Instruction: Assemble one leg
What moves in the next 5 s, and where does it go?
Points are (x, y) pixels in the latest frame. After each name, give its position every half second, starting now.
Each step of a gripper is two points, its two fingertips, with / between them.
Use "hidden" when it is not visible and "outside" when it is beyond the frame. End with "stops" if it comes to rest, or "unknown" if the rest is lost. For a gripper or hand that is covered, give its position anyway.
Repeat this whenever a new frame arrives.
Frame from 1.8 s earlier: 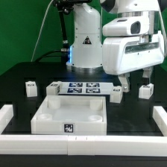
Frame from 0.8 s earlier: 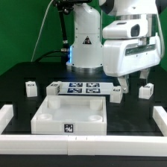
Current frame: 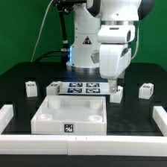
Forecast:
white square tabletop: (71, 115) (71, 115) (71, 115) (71, 115) (71, 115) (69, 113) (69, 113) (77, 115) (91, 118) (104, 120) (117, 122)
robot gripper: (114, 93)/(120, 85) (91, 96)/(95, 88) (81, 100)/(84, 91) (78, 106)/(82, 96) (78, 106)/(80, 100) (79, 104)/(80, 102) (79, 104)/(80, 102) (86, 105)/(86, 103) (97, 108)/(97, 105) (107, 110)/(107, 108) (117, 112)/(116, 109)

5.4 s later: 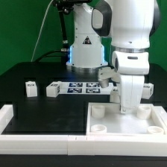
robot gripper: (124, 113)/(124, 111) (125, 116)/(123, 109) (125, 119)/(122, 106) (124, 105)/(122, 94) (122, 95)/(124, 85) (118, 93)/(133, 85) (119, 90)/(144, 86) (123, 87)/(153, 88) (129, 86)/(159, 88) (131, 87)/(160, 88) (126, 87)/(155, 89)

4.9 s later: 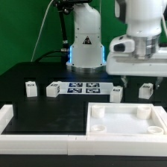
white table leg with tags: (146, 91) (146, 91) (146, 91) (146, 91) (146, 91) (146, 91) (145, 90) (140, 90) stops
robot gripper: (127, 87)/(156, 89) (124, 85)/(151, 90) (127, 79)/(153, 84) (129, 80)/(155, 85) (136, 83)/(162, 88) (136, 85)/(162, 91) (138, 86)/(160, 91) (144, 87)/(147, 87) (142, 86)/(147, 87) (133, 82)/(151, 86) (126, 82)/(153, 86)

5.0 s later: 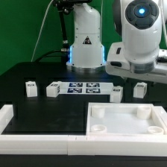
white table leg with tags: (140, 90) (140, 90) (140, 90) (140, 87) (140, 75) (141, 74) (141, 70) (144, 67) (143, 69) (143, 77) (143, 86)
robot gripper: (126, 82)/(153, 86) (128, 86)/(151, 90) (134, 88)/(145, 90) (134, 85)/(145, 87) (135, 73)/(146, 75) (135, 72)/(147, 73) (135, 68)/(148, 68) (137, 64)/(151, 63) (136, 66)/(151, 64) (135, 75)/(151, 73) (134, 84)/(151, 81)

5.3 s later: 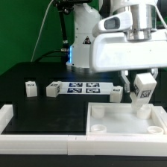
white table leg with tags: (143, 91) (144, 89) (149, 89) (155, 92) (157, 98) (157, 104) (158, 110) (159, 113) stops
robot gripper: (134, 89)/(151, 87) (135, 87)/(153, 84) (140, 87)/(157, 84) (145, 90)/(163, 87) (147, 95)/(165, 92) (147, 101)/(165, 98) (148, 106)/(166, 104) (149, 110)/(166, 107) (147, 112)/(166, 108) (139, 113)/(166, 108) (138, 109)/(166, 104)

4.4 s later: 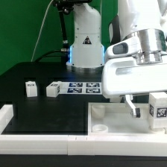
robot gripper: (139, 113)/(166, 108) (139, 113)/(166, 108) (136, 92)/(166, 87) (136, 96)/(166, 91) (135, 98)/(166, 93) (135, 102)/(166, 96) (137, 105)/(166, 99) (147, 104)/(166, 102) (147, 104)/(166, 103) (148, 102)/(165, 105) (151, 101)/(161, 106)

